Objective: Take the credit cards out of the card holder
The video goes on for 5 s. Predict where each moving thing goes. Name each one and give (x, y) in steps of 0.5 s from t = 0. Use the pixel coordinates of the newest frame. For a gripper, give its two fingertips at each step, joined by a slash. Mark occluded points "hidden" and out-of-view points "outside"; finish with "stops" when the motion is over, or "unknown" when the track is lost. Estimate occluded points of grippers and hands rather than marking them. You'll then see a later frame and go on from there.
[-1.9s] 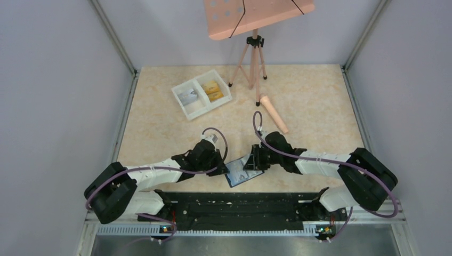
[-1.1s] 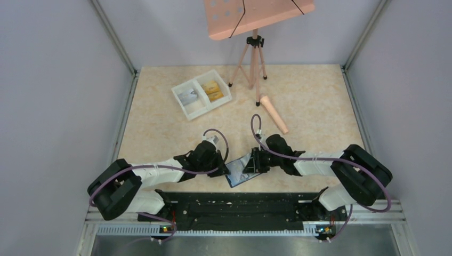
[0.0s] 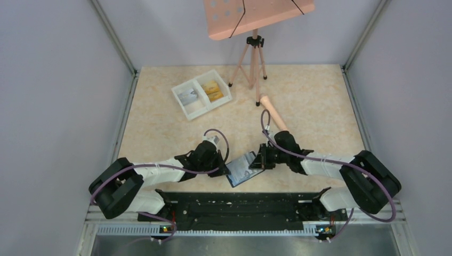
silver credit card: (243, 169) (251, 166) (249, 167) (247, 169) (246, 171) (246, 172) (243, 167) (223, 144) (194, 108) (187, 95) (187, 94)
robot's left gripper: (230, 173)/(230, 173) (229, 173)/(230, 173) (230, 158)/(237, 157) (235, 160)/(240, 161) (234, 162)/(239, 163) (234, 163)/(238, 164) (238, 165)/(239, 166) (214, 136)/(214, 136) (184, 100)/(184, 100) (182, 92)/(182, 92) (183, 90)/(183, 90)
robot's right gripper: (249, 167)/(249, 167) (257, 163)/(257, 163) (255, 158)/(255, 158) (252, 168)/(252, 168) (252, 169)/(252, 169) (252, 170)/(252, 170) (251, 169)/(251, 169) (248, 162)/(253, 158) (247, 157)/(256, 153) stops

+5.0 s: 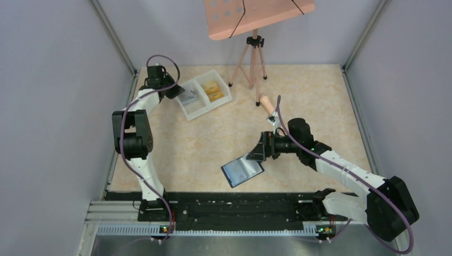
robot's left gripper: (183, 90)/(183, 90) (181, 90)/(181, 90) (180, 91)/(181, 90) (178, 87)/(180, 86) (178, 87)/(179, 86) (193, 105)/(194, 104) (202, 149)/(204, 148) (200, 154)/(202, 153) (203, 162)/(205, 161) (206, 168)/(209, 166) (210, 170)/(213, 167)
robot's right gripper: (246, 157)/(255, 155) (246, 157)/(255, 155) (246, 157)/(255, 155) (247, 157)/(256, 155) (248, 155)/(259, 154) (250, 154)/(260, 155) (239, 171)/(249, 169) (229, 172)/(243, 166) stops

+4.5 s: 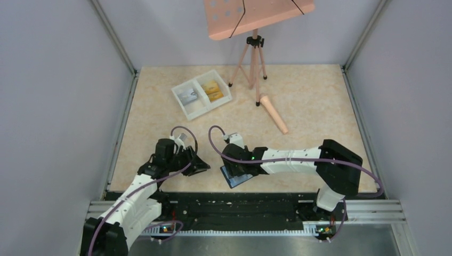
robot's left gripper: (206, 169)/(209, 167) (210, 170)/(213, 167) (212, 170)/(215, 168) (217, 174)/(220, 172) (225, 172)/(227, 171) (231, 170)/(232, 169) (236, 169)/(237, 169) (242, 166)/(243, 166) (252, 154)/(253, 154) (238, 139)/(240, 139) (211, 157)/(214, 156)
robot's right gripper: (229, 172)/(241, 168) (231, 174)/(243, 169) (234, 172)/(239, 170) (238, 172)/(241, 172) (239, 171)/(241, 171) (238, 170)/(239, 170) (236, 171)/(243, 170) (242, 166)/(251, 164) (239, 172)/(245, 170) (235, 174)/(241, 172) (230, 178)/(243, 172)

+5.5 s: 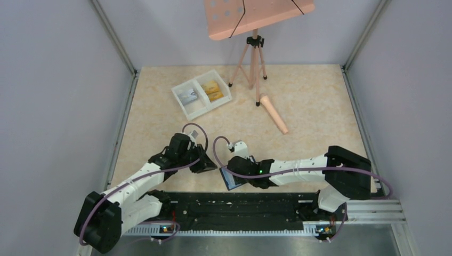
robot's left gripper: (215, 168)/(217, 167) (223, 171)/(224, 170) (229, 170)/(229, 170) (232, 170)/(232, 170) (239, 170)/(239, 170) (245, 168)/(245, 167) (237, 160)/(237, 160) (227, 174)/(227, 174) stops
robot's right gripper: (234, 175)/(240, 173) (237, 174)/(239, 173) (238, 175)/(239, 174) (235, 173)/(241, 171) (239, 169)/(246, 167) (238, 171)/(242, 170) (242, 175)/(246, 174) (241, 174)/(243, 174) (240, 175)/(242, 175) (241, 175)/(242, 175) (244, 175)/(244, 175)

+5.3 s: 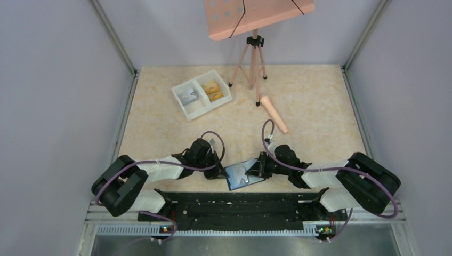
silver credit card: (240, 175) (241, 175) (245, 171) (249, 170) (250, 170) (250, 171) (249, 171) (248, 170) (246, 168) (224, 133) (208, 115)
robot's left gripper: (228, 176)/(228, 176) (229, 176)/(229, 176) (228, 176)/(228, 176) (229, 175)/(229, 175) (226, 169)/(229, 168) (234, 149)/(240, 150) (238, 154)/(242, 156) (240, 159)/(243, 160) (242, 162)/(242, 162) (219, 130)/(219, 130) (180, 101)/(180, 101)
robot's right gripper: (246, 173)/(246, 173) (244, 174)/(244, 174) (249, 167)/(249, 167) (254, 168)/(254, 168) (257, 166)/(257, 166) (256, 165)/(256, 165) (254, 167)/(254, 167) (252, 166)/(252, 166) (252, 166)/(252, 166) (254, 152)/(262, 146) (256, 155)/(266, 150)

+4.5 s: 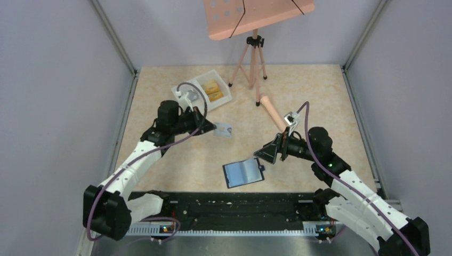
silver credit card: (222, 129) (207, 114) (191, 98) (187, 94) (187, 94) (187, 94) (186, 93) (186, 93) (187, 95) stops
robot's left gripper: (216, 127)/(216, 127) (179, 100)/(179, 100) (179, 93)/(179, 93) (180, 91)/(180, 91) (179, 91)/(179, 91) (178, 90)/(178, 90) (178, 90)/(178, 90) (177, 90)/(178, 88) (174, 87)/(176, 86) (190, 92)/(190, 92) (193, 98)/(193, 98)

